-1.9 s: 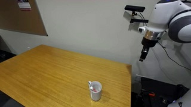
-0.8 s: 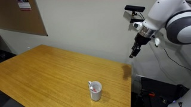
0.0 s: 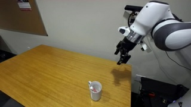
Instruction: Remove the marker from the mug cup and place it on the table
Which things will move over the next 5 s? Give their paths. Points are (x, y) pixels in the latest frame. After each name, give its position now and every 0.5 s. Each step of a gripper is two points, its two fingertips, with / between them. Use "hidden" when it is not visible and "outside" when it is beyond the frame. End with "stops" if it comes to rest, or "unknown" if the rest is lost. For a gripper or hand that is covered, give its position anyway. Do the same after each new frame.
gripper: (115, 54)/(118, 64) (111, 61)/(116, 71) (106, 64)/(110, 74) (104, 70)/(108, 80) (103, 70)/(107, 80) (101, 74)/(104, 84) (100, 80)/(102, 88) (97, 80)/(98, 87) (96, 82)/(98, 90) (95, 84)/(96, 90) (94, 85)/(94, 90)

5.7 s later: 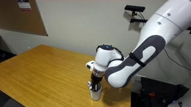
red and white marker: (95, 91) (96, 89) (97, 87) (97, 81) (98, 73) (104, 65) (109, 65) (113, 64) (112, 66) (108, 73) (107, 75)
gripper: (92, 88)/(92, 90) (92, 88)/(92, 90) (93, 84)/(94, 87) (94, 78)/(95, 81) (96, 69)/(96, 71) (102, 61)/(102, 63) (107, 61)/(107, 63) (111, 60)/(110, 61) (110, 62)/(109, 63) (108, 63)/(106, 65) (108, 61)/(104, 66)

